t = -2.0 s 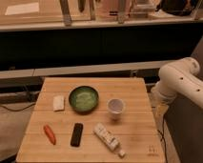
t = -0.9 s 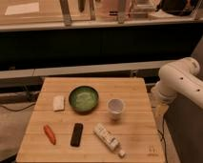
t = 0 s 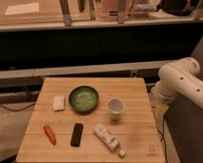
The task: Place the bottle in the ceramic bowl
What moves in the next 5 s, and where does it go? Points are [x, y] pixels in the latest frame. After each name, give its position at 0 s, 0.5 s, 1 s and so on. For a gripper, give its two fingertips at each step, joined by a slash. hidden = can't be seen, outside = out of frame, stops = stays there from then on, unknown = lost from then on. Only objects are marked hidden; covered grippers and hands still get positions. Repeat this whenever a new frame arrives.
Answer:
robot's right gripper: [157, 119]/[151, 96] [157, 119]/[151, 96] [157, 119]/[151, 96] [157, 119]/[151, 96] [157, 119]/[151, 96] [157, 119]/[151, 96] [154, 120]/[148, 97] [144, 124]/[137, 101] [138, 128]/[131, 104] [133, 131]/[124, 108] [130, 134]/[120, 111]

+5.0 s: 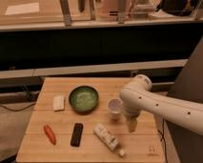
white labelled bottle: [108, 139] [108, 139] [108, 139] [108, 139] [108, 139] [108, 139] [105, 138] [101, 137] [97, 136] stops
white cup: [116, 109] [116, 110] [115, 112] [113, 115] [110, 117] [106, 114] [105, 113] stops
robot's right gripper: [130, 134]/[120, 111] [128, 136]/[115, 115] [126, 140]/[111, 120] [125, 145]/[110, 125] [125, 145]/[109, 125] [121, 147]/[106, 128] [117, 146]/[105, 131] [114, 145]/[105, 134] [109, 140]/[108, 139] [113, 144]/[105, 134] [116, 146]/[100, 129]

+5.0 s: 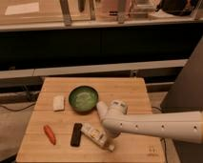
white labelled bottle: [96, 136] [96, 136] [96, 136] [96, 136] [96, 136] [96, 136] [96, 136] [96, 136] [96, 136] [96, 134] [95, 131]
robot's right gripper: [116, 146]/[100, 129] [116, 145]/[99, 127] [115, 146]/[100, 126] [110, 151]/[99, 128] [106, 155]/[99, 130] [105, 154]/[99, 130] [104, 155]/[100, 130] [102, 154]/[99, 129] [101, 154]/[99, 130] [101, 148]/[99, 130] [101, 137]/[100, 132]

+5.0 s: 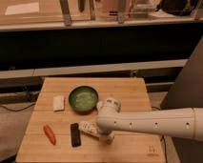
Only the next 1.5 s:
white labelled bottle: [95, 131] [94, 126] [92, 119] [91, 110]
robot's right gripper: [101, 137]/[100, 132] [100, 131]/[100, 129] [98, 122]/[98, 121] [97, 114]/[97, 113]

